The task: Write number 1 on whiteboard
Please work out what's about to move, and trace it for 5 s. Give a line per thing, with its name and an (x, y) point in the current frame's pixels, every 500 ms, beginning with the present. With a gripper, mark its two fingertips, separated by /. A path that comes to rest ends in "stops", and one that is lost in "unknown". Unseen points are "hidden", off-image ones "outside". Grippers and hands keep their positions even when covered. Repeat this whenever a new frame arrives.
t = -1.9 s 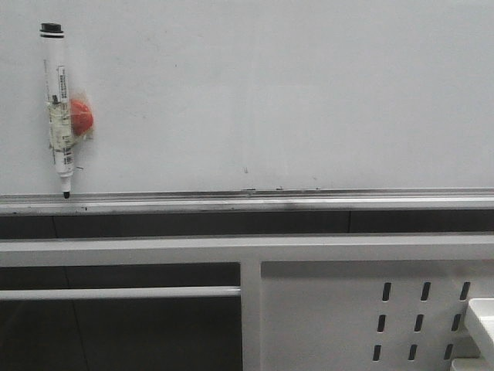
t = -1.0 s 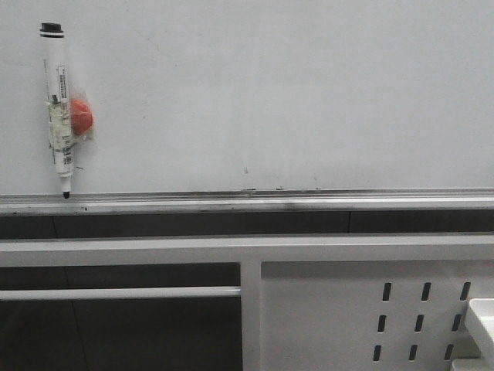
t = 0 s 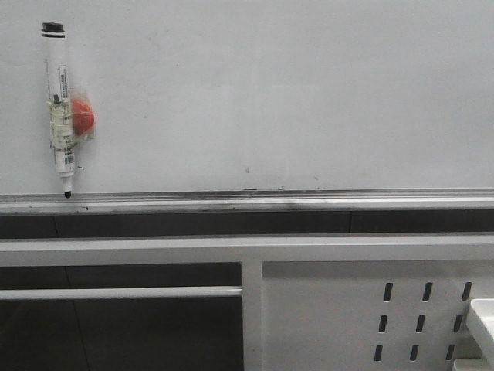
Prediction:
white marker with red magnet: (61, 111) (61, 111) (61, 111) (61, 111) (61, 111) (61, 111) (61, 111) (62, 111) (117, 159) (158, 171) (190, 139)
left gripper: outside outside outside outside (69, 141)/(23, 139) (78, 140)/(33, 137) (88, 138)/(42, 135) (86, 137)/(53, 134) (133, 189)/(107, 178) (159, 202)/(139, 179) (189, 171)/(170, 139)
right gripper: outside outside outside outside outside outside outside outside outside (337, 101)/(367, 89) (279, 104)/(307, 89)

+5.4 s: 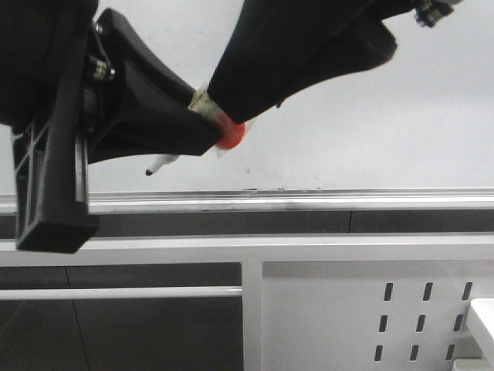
white marker with red magnet: (214, 108) (216, 102) (223, 79) (247, 57) (285, 47) (301, 30) (315, 29) (287, 109) (248, 160) (205, 83) (194, 78)
left gripper: (215, 141)/(194, 104) (219, 137)/(198, 98) (203, 82)/(181, 52) (188, 32)/(166, 12) outside outside outside outside outside (157, 157)/(137, 105) (179, 162)/(154, 113)
right gripper: (223, 107)/(251, 89) (230, 93)/(245, 79) (244, 65)/(250, 52) (273, 45)/(278, 31) (320, 39)/(323, 23) (335, 22)/(336, 11) (344, 23)/(345, 13) (310, 103)/(314, 89) (272, 151)/(275, 135) (226, 59)/(230, 47) (215, 54)/(219, 42)

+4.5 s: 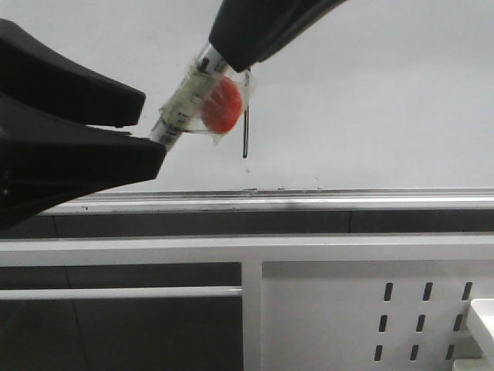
white marker with red magnet: (203, 80) (194, 78) (192, 77) (95, 53) (97, 74) (108, 87) (122, 87) stops
left gripper: (161, 159)/(141, 108) (180, 162)/(154, 114) (177, 154)/(151, 120) (107, 120)/(81, 114) (116, 134)/(89, 131) (133, 149)/(108, 142) (150, 158)/(130, 145) (152, 160)/(130, 146) (151, 159)/(128, 145) (150, 157)/(130, 142) (152, 163)/(153, 144)
right gripper: (224, 56)/(228, 44) (215, 54)/(218, 42) (213, 51)/(217, 39) outside outside outside outside outside outside outside outside

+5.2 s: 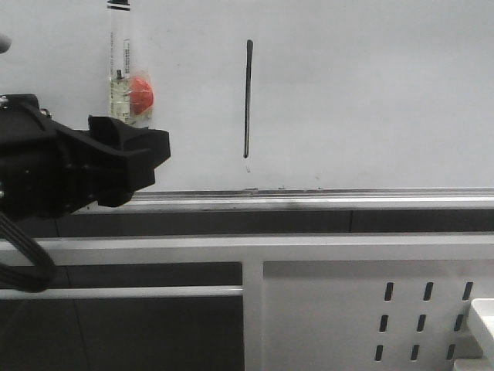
left gripper: (151, 167)/(164, 146) (121, 154)/(128, 136) (29, 104)/(0, 107) (13, 115)/(0, 116) (24, 116)/(0, 117) (31, 117)/(0, 117) outside outside outside outside outside

